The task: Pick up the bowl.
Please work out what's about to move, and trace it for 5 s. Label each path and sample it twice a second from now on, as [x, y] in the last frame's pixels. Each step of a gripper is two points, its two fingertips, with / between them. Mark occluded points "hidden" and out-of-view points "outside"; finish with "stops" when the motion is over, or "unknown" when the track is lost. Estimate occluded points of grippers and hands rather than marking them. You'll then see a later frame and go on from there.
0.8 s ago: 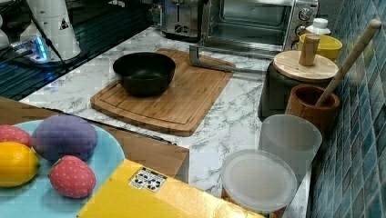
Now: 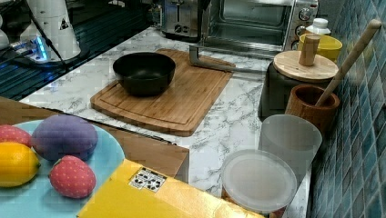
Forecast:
black bowl: [144, 73] [144, 73] [144, 73] [144, 73] [144, 73] [144, 73] [147, 74] [147, 74] [148, 74] [150, 73] [153, 73]
robot gripper: [201, 6]/[205, 10] [174, 23]/[179, 26] [146, 38]/[156, 39] [119, 49]/[139, 49] [113, 61]/[134, 58] [107, 72]/[129, 68] [100, 79]/[122, 72] [108, 81]/[128, 74] [115, 81]/[132, 74] [120, 79]/[131, 74] [125, 76]/[131, 74]

